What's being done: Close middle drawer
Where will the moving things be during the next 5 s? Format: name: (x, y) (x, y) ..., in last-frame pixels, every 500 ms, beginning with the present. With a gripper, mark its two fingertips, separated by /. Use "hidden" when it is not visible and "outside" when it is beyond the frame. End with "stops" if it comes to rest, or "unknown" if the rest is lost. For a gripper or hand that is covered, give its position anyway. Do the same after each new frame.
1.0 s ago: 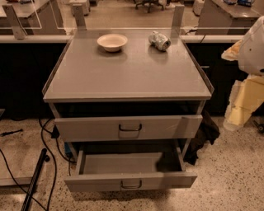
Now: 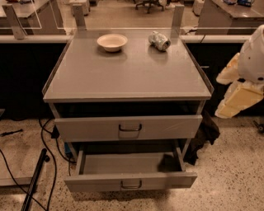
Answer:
robot gripper with yellow fingers: (218, 115)/(218, 80) (207, 114)/(207, 107) (196, 130)/(196, 127) (188, 148)/(188, 146) (187, 166)/(187, 163) (186, 183)/(186, 180) (181, 201)/(181, 197) (179, 201)/(179, 197) (172, 201)/(172, 198) (169, 199)/(169, 196) (166, 197)/(167, 194)

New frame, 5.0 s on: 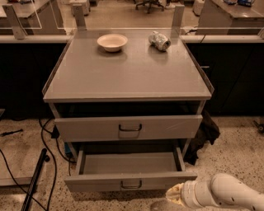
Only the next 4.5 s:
gray drawer with black handle: (130, 168) (130, 168) (130, 168) (130, 168) (130, 164) (130, 161) (130, 158) (130, 155) stops
robot gripper with yellow fingers: (166, 197)/(167, 194) (165, 193)/(165, 190) (164, 189)/(164, 186) (161, 185)/(162, 182) (159, 180)/(160, 177) (158, 174)/(158, 171) (157, 170)/(158, 167) (156, 165)/(157, 163) (156, 163)/(156, 160) (155, 165)/(156, 162)

